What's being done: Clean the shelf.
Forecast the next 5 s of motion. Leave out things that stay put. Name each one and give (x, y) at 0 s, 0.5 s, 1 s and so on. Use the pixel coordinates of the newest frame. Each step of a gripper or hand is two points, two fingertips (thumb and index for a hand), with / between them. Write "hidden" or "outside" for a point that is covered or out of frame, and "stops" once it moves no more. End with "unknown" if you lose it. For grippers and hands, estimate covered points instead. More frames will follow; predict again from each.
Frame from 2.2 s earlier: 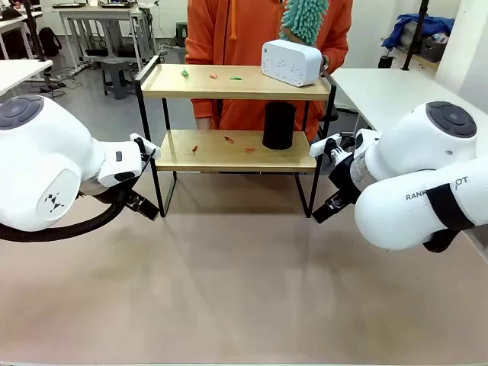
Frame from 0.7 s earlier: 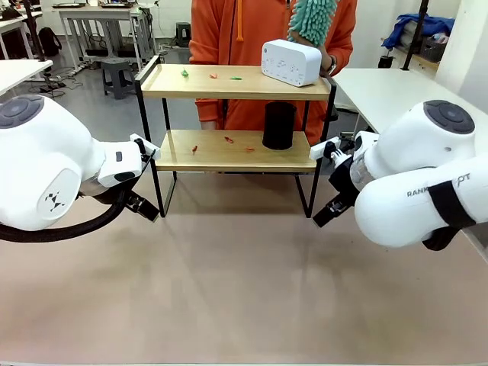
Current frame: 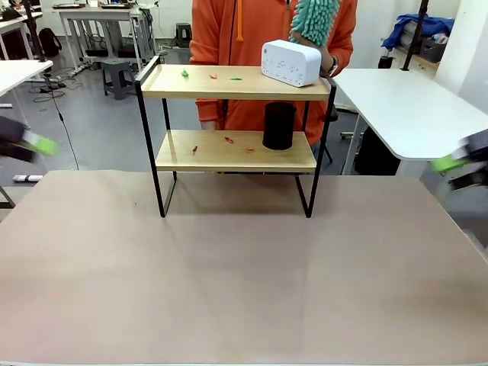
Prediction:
teal microfiber duster: (319, 3) (324, 4) (387, 43) (391, 103) (387, 108) (384, 107) stops
hand on the right: (308, 35)/(294, 32) (313, 37)/(298, 34) (342, 65)/(335, 69) (348, 98)/(335, 106) (348, 101)/(335, 109) (347, 100)/(334, 108) (346, 100)/(333, 108) (345, 100)/(332, 108) (345, 99)/(332, 108) (345, 99)/(332, 109) (357, 117)/(343, 132)
robot's left gripper: (43, 149)/(29, 158) outside outside stops
robot's right gripper: (458, 186)/(446, 164) outside outside outside outside (443, 122)/(454, 80) (414, 133)/(417, 93) (410, 134)/(411, 93) (400, 115)/(400, 115) (400, 118)/(400, 114) (399, 121)/(399, 116)

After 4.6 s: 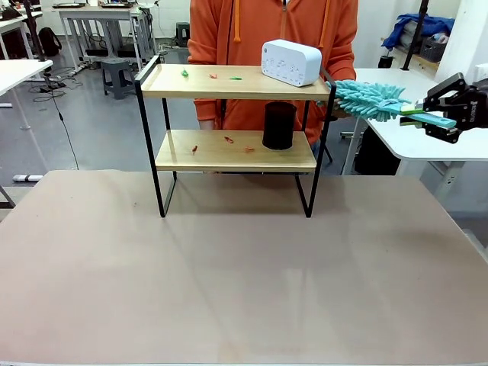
teal microfiber duster: (384, 105) (382, 105) (419, 114) (468, 154) (484, 178) (482, 181) (482, 182) (481, 182) (465, 195) (419, 191) (366, 182)
black cylindrical cup: (279, 126) (279, 126) (279, 126) (279, 126) (279, 125) (278, 123) (271, 89) (260, 33) (248, 31) (255, 27) (267, 20)
hand on the left: (214, 153)/(211, 169) (208, 154)/(204, 169) outside outside outside (193, 154)/(189, 169) (192, 155)/(188, 169) (191, 157)/(187, 170) outside outside (203, 154)/(199, 169)
hand on the right: (345, 99)/(332, 109) (360, 121)/(346, 137) outside outside outside (263, 109)/(291, 113) (257, 73)/(279, 77) (246, 14)/(258, 17) (240, 15)/(239, 15) (247, 13)/(245, 11) (258, 5)/(258, 3)
robot's right gripper: (400, 121)/(400, 112) (399, 122)/(399, 116) (425, 127)/(424, 122) outside outside outside outside outside outside outside (450, 222)/(449, 223)

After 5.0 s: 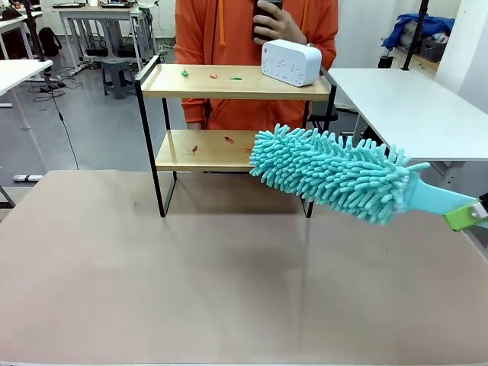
teal microfiber duster: (366, 182) (343, 169) (320, 155) (319, 146) (303, 151) (275, 155) (246, 159) (248, 168) (271, 180) (329, 173) (411, 152)
black cylindrical cup: (267, 20) (276, 18) (285, 17) (283, 16) (281, 16) (281, 16) (281, 16) (279, 17) (278, 18) (276, 22) (275, 28)
small red scrap: (194, 149) (194, 149) (194, 149) (194, 149) (194, 149) (188, 153) (181, 156) (167, 178) (149, 213) (141, 226) (141, 226)
small red scrap: (229, 140) (229, 140) (229, 140) (229, 140) (229, 140) (208, 145) (187, 151) (172, 179) (162, 222) (158, 239) (158, 239)
small orange scrap: (249, 149) (249, 149) (249, 149) (249, 149) (249, 149) (226, 155) (204, 162) (194, 181) (194, 210) (194, 222) (194, 222)
hand on the left: (203, 154)/(199, 169) (209, 150)/(205, 165) (215, 146)/(211, 162) stops
hand on the right: (258, 5)/(258, 3) (268, 4)/(266, 2) (278, 2)/(275, 2) (275, 2)/(271, 1) (274, 2)/(270, 1) (273, 2)/(270, 1) (273, 2)/(269, 1) (272, 3)/(268, 1) (269, 4)/(267, 2) (268, 8)/(266, 6) (268, 14)/(266, 13)
robot's right gripper: (450, 222)/(449, 223) (434, 220)/(431, 220) (357, 186)/(353, 186) (342, 176)/(338, 174) (321, 183)/(316, 181) (295, 183)/(290, 182) (270, 184)/(266, 184) (273, 200)/(270, 201) (333, 205)/(331, 206) (393, 193)/(395, 192) outside

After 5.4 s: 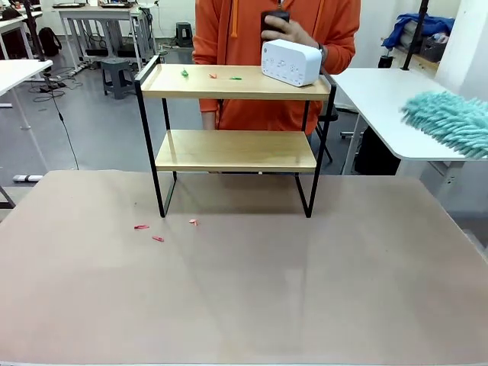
teal microfiber duster: (477, 135) (479, 124) (480, 120) (480, 120) (476, 110) (456, 64) (436, 18) (382, 26) (347, 37) (304, 42) (283, 50)
black cylindrical cup: (274, 33) (276, 94) (277, 121) (278, 125) stops
white power strip box: (291, 63) (291, 63) (291, 63) (291, 63) (287, 58) (268, 33) (248, 9) (245, 11) (248, 11) (262, 9) (276, 7)
hand on the left: (217, 145)/(213, 161) (215, 145)/(212, 161) (214, 145)/(210, 161) (212, 146)/(208, 162) (209, 148)/(205, 164) (200, 152)/(196, 166) (191, 156)/(188, 169) outside (192, 156)/(188, 169) (199, 155)/(195, 169) (207, 154)/(204, 168)
hand on the right: (268, 19)/(265, 19) (265, 80)/(280, 82) (270, 88)/(283, 93) (281, 63)/(279, 70) (286, 39)/(272, 47) (274, 25)/(257, 25) (262, 11)/(241, 4) (259, 12)/(237, 5) (262, 12)/(241, 5) (276, 8)/(257, 3) (290, 4)/(274, 1)
robot's right gripper: outside outside outside outside outside outside (438, 56)/(437, 51) (417, 62)/(415, 58) (379, 77)/(375, 75) (336, 64)/(332, 62) (306, 78)/(302, 77)

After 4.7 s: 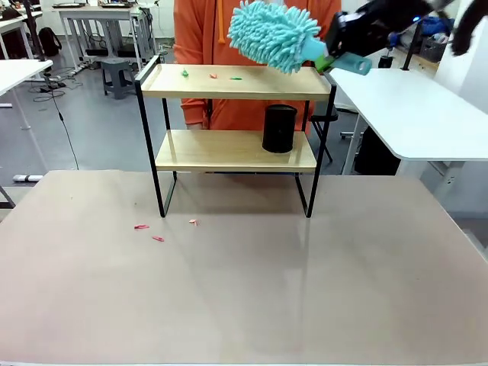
teal microfiber duster: (293, 42) (276, 55) (258, 69) (294, 53) (329, 37) (380, 36) (474, 89) (473, 116) (470, 127) (479, 109) (469, 102)
white power strip box: (271, 8) (279, 6) (288, 5) hidden hidden hidden (290, 10) (290, 35) (289, 58) (288, 62) hidden
crumpled green scrap: (185, 73) (184, 74) (183, 74) (170, 133) (156, 193) (146, 240) stops
small orange scrap: (213, 76) (206, 79) (198, 82) (191, 134) (185, 187) (179, 230) stops
thin green scrap: (236, 78) hidden hidden hidden hidden (230, 220) stops
hand on the left: (204, 155)/(200, 169) (210, 153)/(206, 168) (217, 152)/(213, 167) (217, 151)/(214, 166) (218, 150)/(214, 166) (219, 149)/(215, 165) (218, 149)/(214, 165) (217, 149)/(213, 165) (215, 148)/(212, 164) (208, 150)/(205, 165) (207, 150)/(203, 166)
hand on the right: (284, 5)/(267, 1) (294, 3)/(278, 0) (304, 2)/(289, 0) outside outside outside (305, 5)/(289, 4) (301, 20)/(283, 25) (296, 39)/(276, 46) (285, 29)/(298, 17) outside
robot's right gripper: (320, 69)/(316, 67) (303, 83)/(299, 82) (302, 89)/(298, 87) (350, 104)/(350, 101) (384, 102)/(386, 98) (472, 55)/(478, 48) outside outside outside outside outside

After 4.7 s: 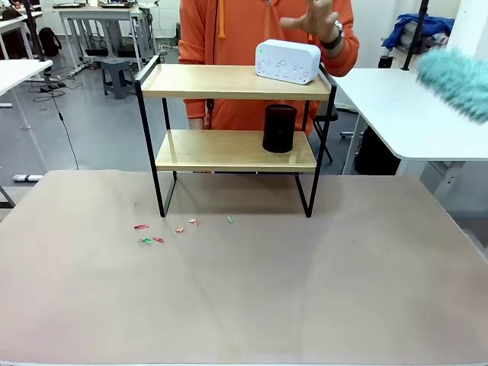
teal microfiber duster: (484, 99) (459, 104) (433, 109) (361, 150) (311, 183) (307, 188) (310, 189) (312, 190) (314, 190) (316, 191) (319, 188)
hand on the left: (205, 151)/(201, 166) (208, 150)/(204, 165) (211, 148)/(207, 164) (219, 147)/(216, 163) (232, 145)/(228, 161) (229, 146)/(225, 162) (211, 149)/(207, 165) (202, 153)/(198, 168) (204, 154)/(200, 168) (209, 153)/(205, 168) (212, 152)/(208, 167)
hand on the right: (281, 22)/(310, 0) outside outside (328, 150)/(328, 165) (330, 147)/(329, 163) (326, 147)/(325, 163) (313, 148)/(312, 164) (306, 148)/(306, 165) (307, 149)/(307, 165) (309, 149)/(309, 165) (311, 149)/(311, 165)
robot's left gripper: outside outside outside/(36, 80) (8, 59)/(90, 117) (111, 135)/(148, 173) (141, 173)/(173, 200) (158, 195)/(190, 213) (192, 211)/(196, 213) (196, 220)/(199, 221) stops
robot's right gripper: outside outside outside (474, 183)/(482, 180) (416, 187)/(422, 184) (412, 190)/(417, 187) (413, 190)/(419, 187) (417, 190)/(422, 186) (420, 190)/(426, 186) (423, 190)/(428, 186) (418, 187)/(456, 161)

